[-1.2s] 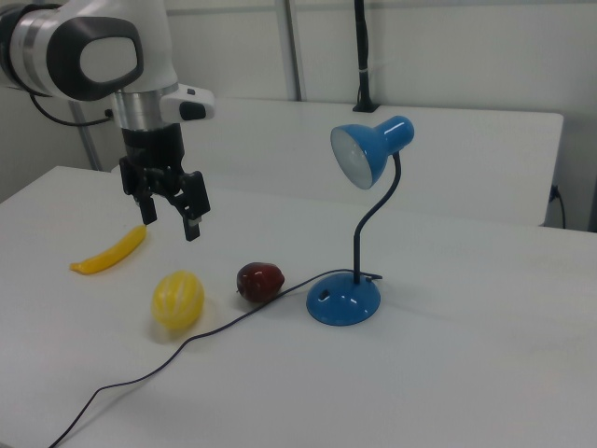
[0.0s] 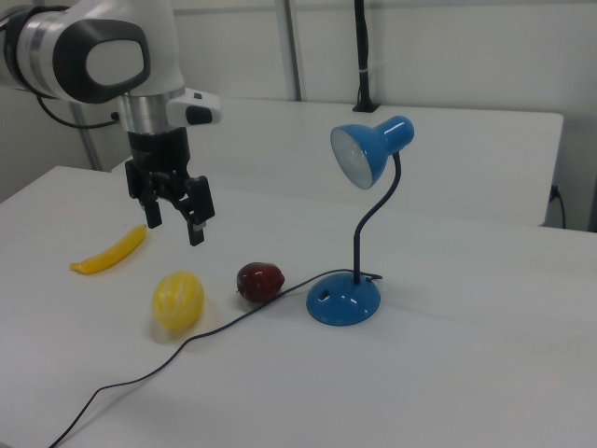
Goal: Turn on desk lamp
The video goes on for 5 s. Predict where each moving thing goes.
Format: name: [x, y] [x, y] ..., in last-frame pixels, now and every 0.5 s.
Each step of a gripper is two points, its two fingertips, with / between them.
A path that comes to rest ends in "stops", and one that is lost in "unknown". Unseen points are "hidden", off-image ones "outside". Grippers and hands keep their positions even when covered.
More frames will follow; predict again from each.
gripper: [197, 242]/[159, 227] [204, 240]/[196, 237] [232, 237]/[232, 237] [270, 245]/[269, 245] [313, 270]/[313, 270] [330, 280]/[330, 279] [332, 289]/[332, 289] [327, 299]/[327, 299] [331, 292]/[330, 292] stops

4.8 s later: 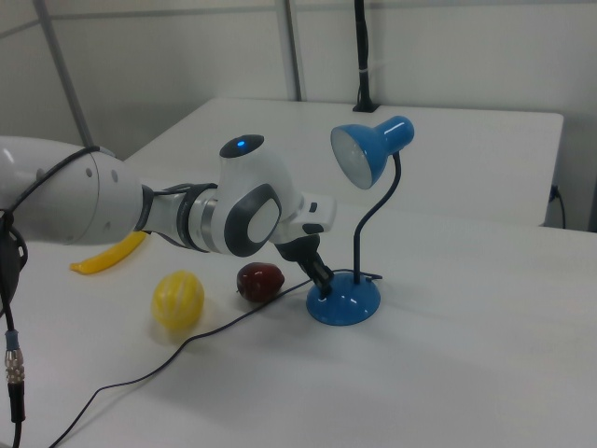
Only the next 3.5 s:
gripper: [328, 291]/[327, 291] [328, 292]/[328, 291] [329, 291]/[329, 290] [326, 272]/[325, 272] [248, 259]/[248, 259] [181, 248]/[181, 248] [167, 258]/[151, 252] [174, 259]/[131, 245]

